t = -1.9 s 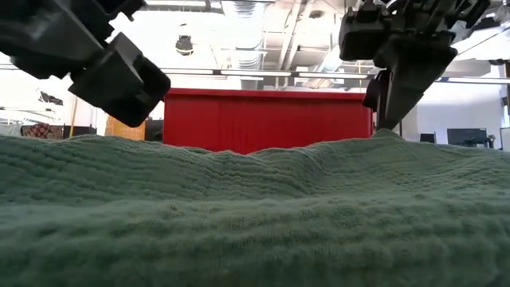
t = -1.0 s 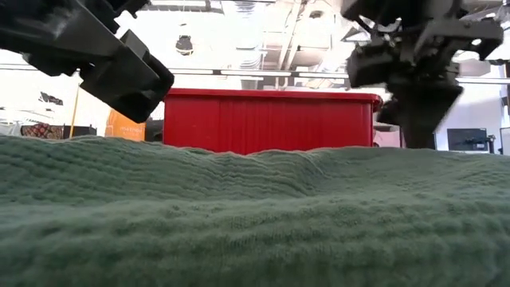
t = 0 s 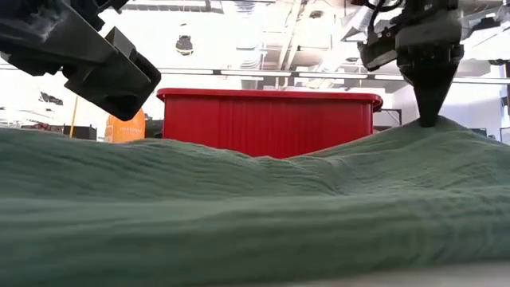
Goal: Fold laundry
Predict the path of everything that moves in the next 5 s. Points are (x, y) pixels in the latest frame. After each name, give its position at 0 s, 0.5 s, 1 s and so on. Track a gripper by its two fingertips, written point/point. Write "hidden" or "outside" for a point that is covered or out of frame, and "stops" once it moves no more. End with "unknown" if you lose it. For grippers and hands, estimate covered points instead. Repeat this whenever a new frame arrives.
green muslin cloth: (263, 203) (263, 197) (262, 197) (260, 198) (257, 198) (255, 199) (247, 215) (245, 214) (245, 214) (245, 214) (249, 212)
left gripper: (151, 81)/(118, 57) (151, 112)/(129, 97) (160, 123)/(149, 126) (147, 146)/(137, 152) (127, 174)/(117, 178) (116, 185)/(105, 188) (89, 188)/(80, 191) (70, 188)/(61, 191) stops
right gripper: (424, 126)/(430, 126) (423, 125)/(429, 125) (418, 120)/(426, 119) outside outside outside outside (467, 143)/(477, 143) (471, 179)/(487, 178) (494, 187)/(501, 186) (508, 187)/(508, 187)

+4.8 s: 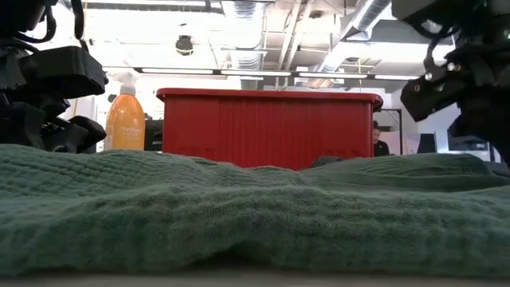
green muslin cloth: (245, 214) (255, 209) (257, 209) (255, 210) (255, 208) (255, 208) (253, 211) (252, 217) stops
left gripper: (70, 188)/(61, 191) (70, 188)/(61, 191) (74, 188)/(65, 191) (91, 180)/(79, 183) (119, 150)/(109, 155) (130, 150)/(120, 155) (113, 177)/(101, 180) (127, 150)/(118, 154) (138, 139)/(129, 143) (131, 155)/(120, 159) (124, 171)/(112, 174)
right gripper: (508, 187)/(508, 187) outside outside outside outside outside outside outside outside outside (382, 120)/(387, 121)

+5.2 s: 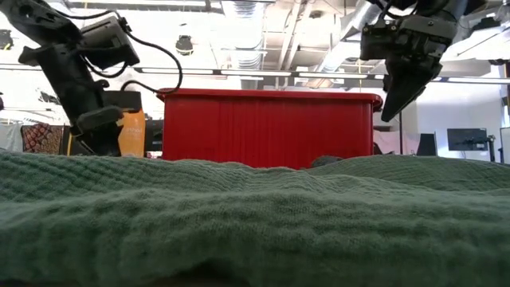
green muslin cloth: (252, 219) (252, 219) (252, 219) (250, 217) (243, 202) (241, 197) (241, 196) (241, 197) (241, 197) (241, 196) (244, 189)
left gripper: (121, 177)/(108, 180) (121, 178)/(112, 180) (114, 168)/(107, 169) (114, 147)/(107, 148) (120, 115)/(114, 117) (118, 104)/(112, 106) (114, 102)/(107, 104) (109, 101)/(102, 103) (106, 100)/(100, 103) (96, 97)/(90, 99) (47, 78)/(41, 80)
right gripper: (382, 120)/(387, 121) (326, 143)/(331, 146) (307, 167)/(316, 169) (304, 174)/(315, 175) (329, 159)/(335, 158) (382, 157)/(391, 158) outside outside (447, 157)/(459, 158) (457, 170)/(467, 171) outside

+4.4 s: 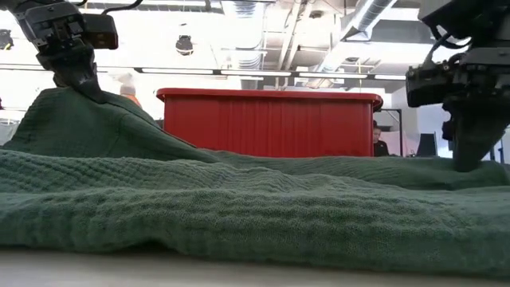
green muslin cloth: (241, 197) (244, 190) (247, 183) (250, 195) (253, 206) (252, 207) stops
left gripper: (106, 100)/(100, 103) (57, 82)/(51, 84) (8, 64)/(2, 65) outside outside outside outside outside outside outside outside
right gripper: (457, 170)/(467, 171) outside outside outside (351, 140)/(360, 143) outside outside outside outside outside outside

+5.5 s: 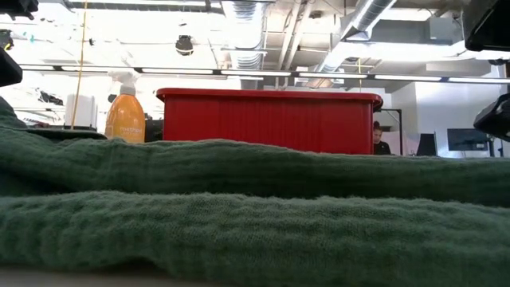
green muslin cloth: (252, 210) (252, 204) (252, 194) (254, 168) (255, 167) (255, 200) (255, 215) (257, 202) stops
left gripper: outside outside outside outside outside outside outside outside (73, 35)/(53, 26) (106, 55)/(77, 39) (138, 76)/(102, 53)

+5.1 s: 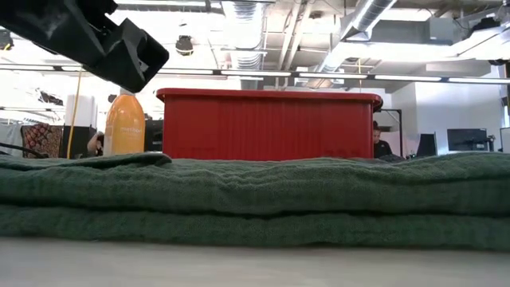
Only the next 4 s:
green muslin cloth: (257, 202) (267, 190) (277, 179) (266, 168) (257, 162) (247, 165) (237, 169) (227, 174) (227, 174)
left gripper: (144, 80)/(107, 56) (237, 87)/(214, 84) (330, 94)/(321, 112) (401, 148)/(394, 159) (226, 86)/(220, 89) (162, 56)/(150, 59) (141, 41)/(119, 46) (120, 27)/(89, 33) (133, 90)/(108, 92)

